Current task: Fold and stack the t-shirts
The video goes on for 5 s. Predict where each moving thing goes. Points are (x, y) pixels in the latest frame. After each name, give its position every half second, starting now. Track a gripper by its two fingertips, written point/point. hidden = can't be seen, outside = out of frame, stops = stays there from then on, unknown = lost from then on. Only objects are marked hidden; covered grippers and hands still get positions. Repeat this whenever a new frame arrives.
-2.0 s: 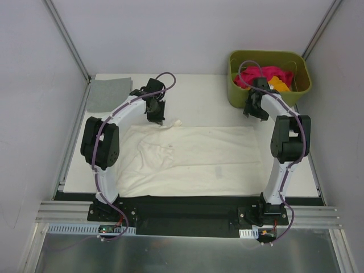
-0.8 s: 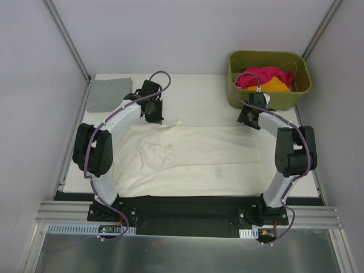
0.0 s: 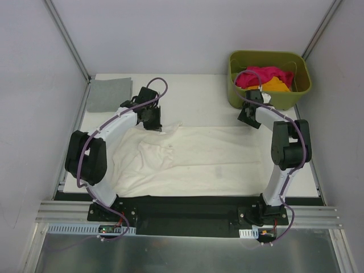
white t-shirt: (188, 161) (188, 161) (189, 162) (189, 164) (189, 167) (188, 168) (188, 170) (188, 171) (189, 169) (194, 158) (193, 147)
robot's left gripper: (161, 129)/(161, 129) (158, 132)/(158, 132) (156, 134)/(156, 134) (155, 141)/(155, 141) (152, 158)/(153, 158) (143, 163)/(144, 163) (142, 172)/(142, 172) (130, 184)/(149, 178) (143, 173)/(161, 165) (160, 138)/(174, 128) (190, 99)/(198, 86)
robot's right gripper: (244, 121)/(253, 125) (245, 124)/(253, 128) (248, 128)/(250, 128) (249, 127)/(249, 127) (253, 135)/(253, 135) (255, 139)/(255, 139) (256, 145)/(257, 145) (248, 149)/(266, 153) (222, 148)/(239, 152) (219, 154)/(235, 158) (186, 182)/(200, 178)

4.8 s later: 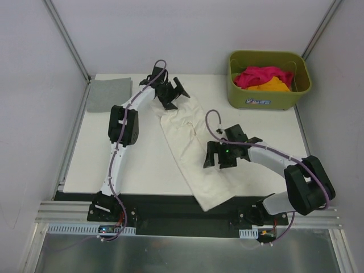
white t-shirt: (196, 150) (187, 142) (184, 135) (182, 131) (182, 131) (182, 131) (182, 131) (182, 131) (182, 131) (182, 133) (183, 129)
robot's left gripper: (178, 108)/(190, 96) (196, 95)/(203, 83) (179, 88)/(188, 76) (165, 60)/(180, 51) (152, 139)/(169, 133) (142, 174)/(158, 167) (143, 187)/(155, 180) (155, 185)/(160, 183) (158, 185)/(158, 185) (158, 189)/(158, 189) (164, 164)/(164, 164)
robot's right gripper: (204, 167)/(219, 167) (174, 178)/(188, 173) (185, 179)/(200, 174) (199, 167)/(217, 165) (205, 175)/(222, 172) (208, 183)/(225, 179) (207, 191)/(223, 187) (203, 191)/(213, 188) (205, 187)/(206, 187) (204, 194)/(204, 194) (203, 165)/(203, 165)

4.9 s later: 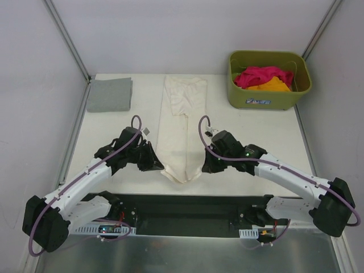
white t-shirt: (183, 130) (183, 123) (183, 117) (183, 114) stops
robot's left gripper: (163, 167)/(164, 167) (163, 140)/(163, 140) (164, 116)/(164, 116) (164, 113)/(167, 111) (155, 117)/(169, 108) (145, 136)/(160, 127) (142, 154)/(157, 144) (142, 159)/(157, 150) (144, 163)/(158, 153) (153, 153)/(161, 147) (159, 147)/(159, 147)
robot's right gripper: (203, 170)/(203, 170) (202, 141)/(202, 141) (203, 120)/(203, 120) (202, 114)/(205, 115) (195, 125)/(212, 122) (195, 140)/(212, 134) (198, 151)/(215, 145) (201, 157)/(217, 150) (201, 158)/(218, 152) (202, 155)/(219, 153) (200, 152)/(211, 151)

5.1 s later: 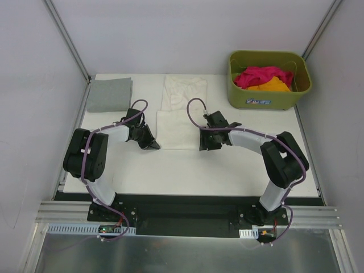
white t-shirt: (183, 114) (181, 126) (185, 143) (187, 145) (187, 140) (186, 135) (190, 133) stops
robot's left gripper: (159, 147)/(159, 147) (156, 155)/(156, 155) (153, 172)/(154, 172) (149, 165)/(149, 165) (152, 136)/(152, 136) (157, 115)/(157, 115) (165, 109)/(166, 109) (155, 112)/(171, 106) (155, 119)/(172, 114) (158, 127)/(174, 121) (159, 125)/(175, 120)
robot's right gripper: (201, 149)/(207, 149) (199, 156)/(199, 156) (200, 182)/(200, 182) (203, 174)/(203, 174) (206, 137)/(207, 137) (214, 125)/(214, 125) (216, 122)/(217, 122) (211, 120)/(227, 121) (214, 134)/(231, 135) (200, 118)/(215, 120) (200, 119)/(215, 122)

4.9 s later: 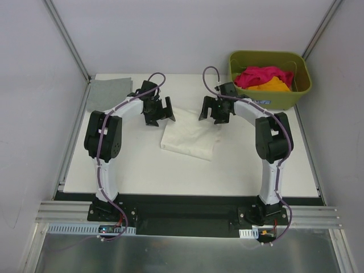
white t-shirt: (191, 134) (191, 133) (190, 133) (188, 134) (188, 134) (191, 135) (192, 136) (181, 129) (170, 122) (133, 96) (117, 84)
robot's left gripper: (159, 125)/(175, 120) (160, 133)/(176, 127) (162, 147)/(178, 140) (163, 147)/(178, 140) (162, 147)/(178, 140) (160, 145)/(177, 139) (163, 134)/(180, 130) (180, 134)/(181, 134) (156, 117)/(157, 117) (117, 80)/(118, 80) (103, 72)/(105, 72)
robot's right gripper: (200, 119)/(215, 122) (208, 126)/(225, 128) (207, 134)/(220, 135) (205, 134)/(205, 134) (208, 135)/(209, 136) (212, 139)/(217, 142) (218, 134)/(235, 138) (228, 140)/(246, 144) (237, 144)/(257, 146) (241, 144)/(262, 147) (241, 145)/(261, 148)

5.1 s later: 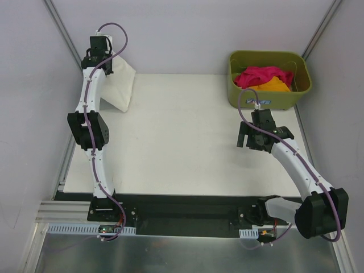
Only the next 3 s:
white t-shirt: (115, 82) (117, 79) (109, 79) (106, 90) stops
robot's left gripper: (104, 70)/(105, 70) (107, 67)/(108, 67) (94, 70)/(95, 70) (82, 78)/(101, 77) (101, 97)/(119, 91) (137, 125)/(155, 122) (136, 146)/(154, 143)
robot's right gripper: (241, 144)/(261, 148) (241, 144)/(261, 147) (240, 145)/(260, 148) (239, 144)/(259, 148) (238, 149)/(258, 153) (237, 153)/(256, 156) (240, 152)/(259, 155)

